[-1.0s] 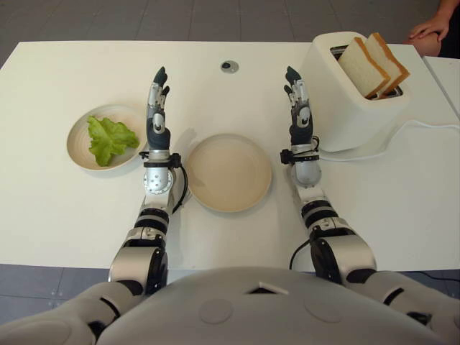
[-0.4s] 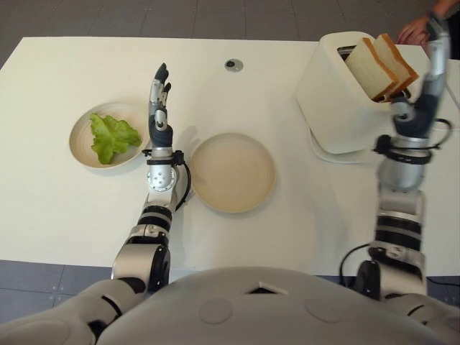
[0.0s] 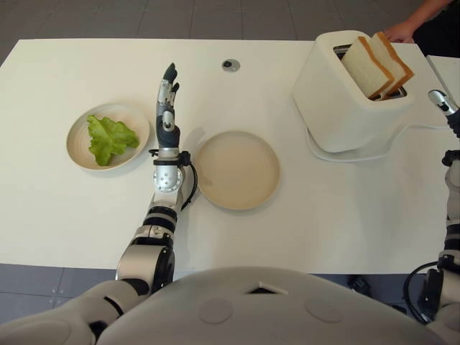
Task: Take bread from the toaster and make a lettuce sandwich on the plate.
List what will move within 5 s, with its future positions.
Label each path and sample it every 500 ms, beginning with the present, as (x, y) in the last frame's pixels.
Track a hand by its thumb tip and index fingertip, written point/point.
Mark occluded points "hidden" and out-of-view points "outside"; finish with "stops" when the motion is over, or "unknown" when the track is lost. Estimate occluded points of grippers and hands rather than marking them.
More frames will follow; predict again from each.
white bread slice: (386, 66) (387, 64) (377, 59) (325, 100) (273, 141) (241, 166) (242, 166) stops
white bread slice: (366, 70) (369, 68) (357, 69) (362, 69) (366, 68) (369, 68) (370, 69) (370, 69) (370, 69) (370, 69) (378, 70)
green lettuce leaf: (110, 139) (110, 139) (110, 139) (110, 139) (110, 139) (110, 139) (111, 139) (115, 135) (222, 165) (246, 150) (249, 167)
round beige plate: (237, 170) (238, 170) (238, 170) (239, 170) (241, 169) (242, 168) (243, 168) (243, 168) (243, 168) (243, 165) (244, 163)
left robot hand: (167, 124)/(172, 64) (167, 123)/(171, 63) (168, 123)/(173, 63) (165, 119)/(164, 49) (163, 115)/(154, 36) (137, 116)/(98, 55) (120, 141)/(97, 117) (116, 136)/(114, 119) (217, 166)/(222, 149) (241, 152)/(247, 138) (255, 175)/(261, 144)
right robot hand: (431, 93)/(459, 50) (395, 83)/(418, 55) (381, 68)/(402, 52) (342, 100)/(353, 87) (304, 132)/(303, 123) (273, 160)/(270, 122) (264, 165)/(257, 122) (269, 162)/(262, 117) (287, 142)/(285, 93) (301, 137)/(301, 89) (407, 83)/(454, 32)
human hand: (411, 43)/(388, 42) (420, 45)/(397, 42) (395, 33)/(378, 34) (395, 34)/(378, 36) (395, 34)/(377, 37) stops

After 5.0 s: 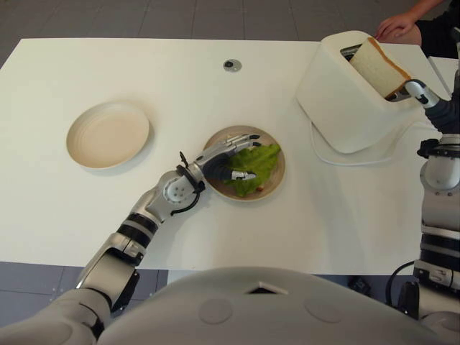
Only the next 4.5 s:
white bread slice: (242, 162) (241, 161) (241, 161) (242, 161) (242, 161) (242, 163) (238, 168) (233, 171) (233, 172) (236, 144)
white bread slice: (378, 70) (382, 64) (364, 63) (246, 146) (250, 145) (253, 146) (249, 152) (241, 152) (240, 152) (243, 127)
green lettuce leaf: (249, 167) (247, 166) (247, 166) (247, 166) (248, 166) (247, 168) (242, 174) (237, 175) (236, 175) (239, 145)
round beige plate: (244, 163) (242, 162) (242, 162) (242, 162) (244, 162) (243, 164) (239, 169) (233, 170) (232, 171) (237, 140)
left robot hand: (255, 175)/(261, 144) (240, 168)/(250, 129) (195, 144)/(204, 92) (157, 147)/(167, 83) (193, 182)/(211, 120) (225, 211)/(250, 154) (235, 214)/(260, 169) (227, 220)/(248, 178) (213, 259)/(229, 235) (225, 207)/(231, 192)
right robot hand: (407, 83)/(454, 32) (379, 82)/(407, 51) (381, 64)/(397, 47) (264, 136)/(270, 124) (266, 134)/(273, 123) (267, 135)/(275, 125) (276, 137)/(283, 119) (316, 142)/(321, 94) (289, 246)/(276, 222) (265, 200)/(258, 184)
human hand: (397, 36)/(379, 40) (397, 36)/(379, 40) (397, 36)/(379, 40) (399, 37)/(380, 40) (406, 40)/(387, 42) (410, 43)/(391, 44) (406, 42)/(388, 44) (404, 43)/(386, 44) stops

